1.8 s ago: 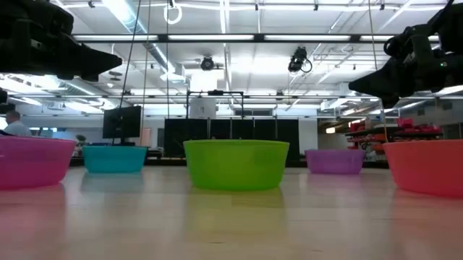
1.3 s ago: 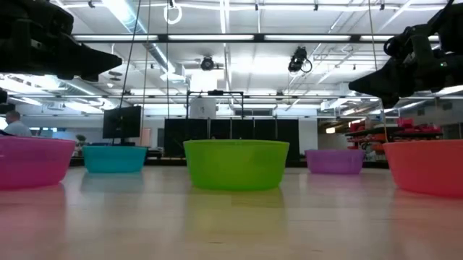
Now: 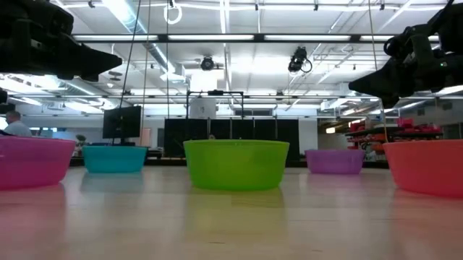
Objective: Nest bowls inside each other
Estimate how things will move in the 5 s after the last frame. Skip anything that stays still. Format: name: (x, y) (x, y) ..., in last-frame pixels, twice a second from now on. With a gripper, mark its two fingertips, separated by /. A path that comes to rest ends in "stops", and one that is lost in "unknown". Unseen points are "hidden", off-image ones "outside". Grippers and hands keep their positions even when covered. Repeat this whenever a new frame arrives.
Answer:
purple bowl: (335, 162) (335, 162) (335, 162) (335, 162) (335, 162) (334, 162) (329, 161) (329, 162) (331, 155) (334, 126) (375, 95)
robot's left gripper: (121, 63)/(117, 60) (121, 41)/(117, 36) (128, 69)/(128, 65) (121, 83)/(124, 80) (123, 91)/(126, 88) (117, 100)/(122, 97) (114, 104)/(119, 101) (114, 104)/(119, 101) (115, 104)/(119, 101) (110, 109)/(114, 106) (109, 110)/(113, 108)
robot's right gripper: (349, 88)/(349, 88) (349, 87)/(348, 88) (346, 67)/(346, 69) (342, 86)/(342, 92) (341, 101)/(347, 105) (347, 131)/(353, 133) (344, 155)/(350, 155) (347, 164)/(351, 164) (340, 161)/(341, 161) (341, 138)/(341, 138) (380, 106)/(380, 106)

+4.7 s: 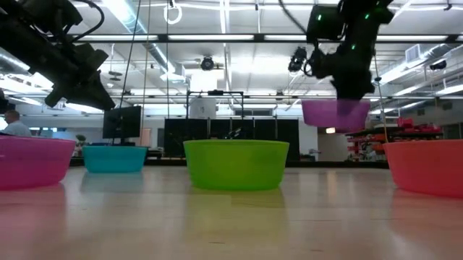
purple bowl: (336, 114) (402, 93) (441, 125) (451, 151) (453, 157) (454, 160) stops
teal bowl: (114, 159) (114, 159) (114, 159) (114, 159) (114, 159) (114, 159) (114, 159) (118, 156) (127, 148) (137, 140) (150, 114)
robot's left gripper: (110, 109)/(114, 107) (109, 110)/(113, 108) (110, 110)/(113, 108) (106, 114)/(110, 112) (105, 115)/(110, 112) (103, 124)/(109, 121) (99, 142)/(106, 139) (86, 149)/(93, 147) (90, 160)/(96, 159) (104, 159)/(105, 159) (142, 119)/(142, 119)
robot's right gripper: (343, 118)/(343, 118) (405, 103)/(405, 103) (444, 132)/(444, 132) (449, 149)/(448, 149) (453, 142)/(450, 143) (412, 127)/(409, 127) (377, 127)/(375, 127) (373, 127)/(371, 127) (373, 127)/(371, 127) (368, 127)/(366, 126) (363, 126)/(360, 124)

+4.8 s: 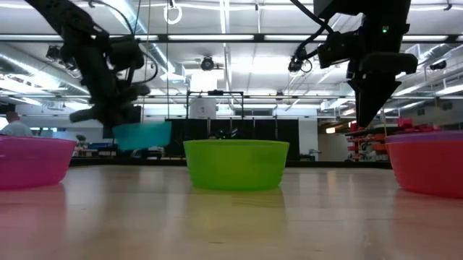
teal bowl: (143, 135) (161, 82) (88, 74) (38, 71) (14, 123) (6, 149) (31, 148) (79, 151) (127, 154) (133, 154) (140, 155)
pink bowl: (13, 162) (13, 162) (13, 162) (13, 162) (5, 159) (5, 158) (30, 159) (79, 159) (127, 160) (133, 160) (140, 160)
robot's left gripper: (127, 139)/(127, 139) (147, 94)/(147, 94) (77, 87)/(77, 87) (27, 85)/(27, 85) outside outside (22, 138)/(28, 137) (86, 140)/(94, 137) (128, 164)/(135, 161) (135, 161)/(141, 157) (142, 157)/(148, 153)
robot's right gripper: (364, 126)/(361, 124) (358, 126)/(357, 124) (355, 127)/(353, 124) (350, 127)/(349, 124) (347, 126)/(345, 124) (344, 126)/(343, 124) (344, 126)/(343, 124) (344, 126)/(343, 124) (344, 128)/(343, 126) (330, 129)/(330, 127) (312, 129)/(312, 129)

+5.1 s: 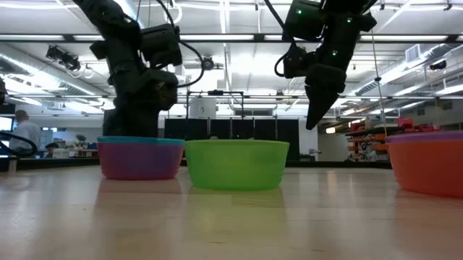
robot's left gripper: (148, 151)/(154, 147) (155, 129)/(161, 126) (120, 129)/(124, 131) (119, 104)/(124, 104) (118, 86)/(121, 86) (118, 86)/(122, 86) (117, 86)/(121, 86) (118, 86)/(121, 86) stops
robot's right gripper: (309, 128)/(309, 129) (282, 108)/(285, 111) (252, 72)/(255, 77) (241, 105)/(245, 108) (244, 132)/(249, 135) (240, 146)/(245, 148) (238, 145)/(243, 148) (241, 150)/(246, 153) (243, 154)/(248, 156) (248, 156)/(249, 156) (249, 126)/(249, 126)

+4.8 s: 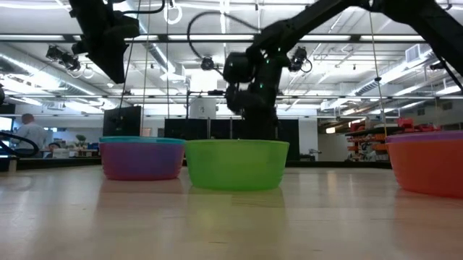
yellow bowl: hidden (245, 68) (250, 90) (252, 126) (249, 148) (251, 153) (252, 157) (259, 157) (270, 157) (289, 118) (345, 48)
green bowl: (236, 165) (236, 165) (236, 165) (241, 165) (250, 165) (251, 165) (252, 165) (259, 164) (270, 164) (289, 126) (344, 57)
robot's right gripper: (251, 147)/(251, 147) (247, 89)/(247, 89) (251, 84)/(251, 84) (245, 131)/(245, 131) (248, 139)/(247, 140) (257, 139)/(256, 143) (256, 146)/(255, 148) (270, 168)/(268, 169) (266, 168)/(266, 168) (276, 139)/(276, 139) (315, 69)/(314, 69)

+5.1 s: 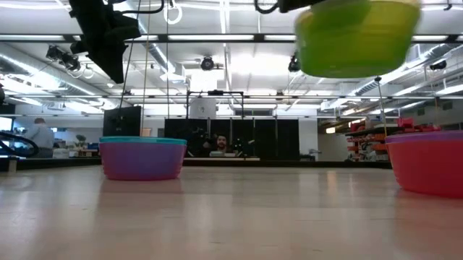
purple bowl: (454, 160) (454, 160) (461, 160) (409, 156) (360, 154) (319, 159) (279, 158) (284, 159) stops
yellow bowl: (357, 32) (431, 77) (461, 126) (410, 128) (362, 132) (319, 142) (279, 141) (283, 138) (283, 143) stops
green bowl: (357, 42) (431, 86) (461, 134) (410, 136) (362, 139) (319, 147) (279, 146) (283, 143) (283, 148) stops
red-orange bowl: (454, 168) (454, 168) (462, 167) (409, 162) (360, 159) (319, 162) (279, 162) (284, 162) stops
robot's left gripper: (120, 82)/(122, 82) (122, 88)/(123, 88) (135, 101)/(136, 101) (139, 109)/(139, 109) (142, 109)/(143, 109) (146, 109)/(146, 110) (146, 110)/(146, 110) (145, 110)/(147, 110) (144, 115)/(146, 115) (147, 120)/(150, 118) (141, 142)/(145, 141)
robot's right gripper: (333, 69)/(333, 69) (397, 110)/(396, 110) (443, 154)/(442, 154) (415, 161)/(414, 161) (356, 160)/(356, 160) (312, 155)/(312, 155) (278, 153)/(279, 153) (281, 137)/(282, 138) (286, 124)/(286, 126) (298, 83)/(298, 86) (339, 108)/(338, 110)

